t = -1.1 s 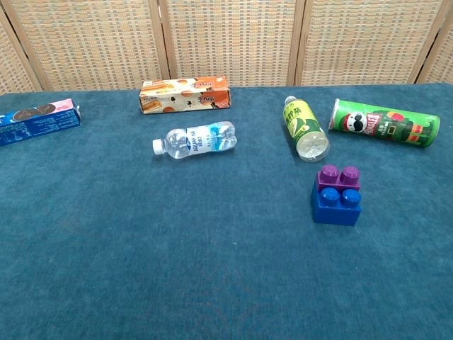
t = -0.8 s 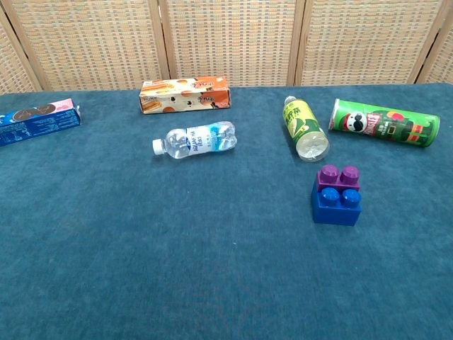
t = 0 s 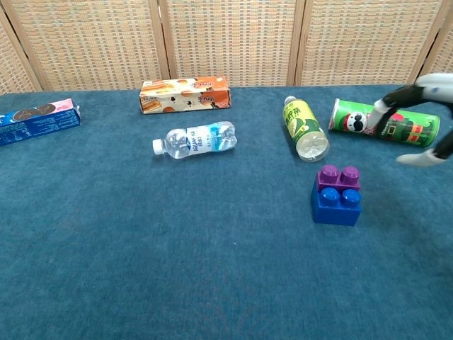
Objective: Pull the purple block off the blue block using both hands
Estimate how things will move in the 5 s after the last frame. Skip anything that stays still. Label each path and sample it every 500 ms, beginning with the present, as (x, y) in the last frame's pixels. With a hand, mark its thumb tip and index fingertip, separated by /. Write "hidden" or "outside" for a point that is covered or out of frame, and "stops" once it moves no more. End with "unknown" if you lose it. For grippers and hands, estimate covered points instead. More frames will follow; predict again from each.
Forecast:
purple block: (338, 180) (338, 180) (337, 179) (338, 178) (332, 167) (304, 119) (238, 72) (216, 80) (205, 85) (199, 85) (216, 77)
blue block: (335, 202) (335, 202) (335, 201) (335, 200) (329, 190) (299, 146) (226, 101) (202, 107) (192, 111) (186, 112) (165, 109)
left robot hand: outside outside outside outside outside outside (63, 144)/(84, 67) (131, 129)/(149, 65) (169, 128)/(179, 74) (182, 130)/(179, 77) (163, 128)/(159, 78)
right robot hand: (398, 159)/(370, 125) (340, 184)/(321, 155) (327, 187)/(311, 165) (331, 182)/(317, 162) (332, 172)/(319, 155) (305, 120)/(291, 102) (239, 75)/(234, 55) (217, 83)/(215, 64) (207, 87)/(205, 70) (202, 85)/(201, 70) (219, 74)/(219, 58)

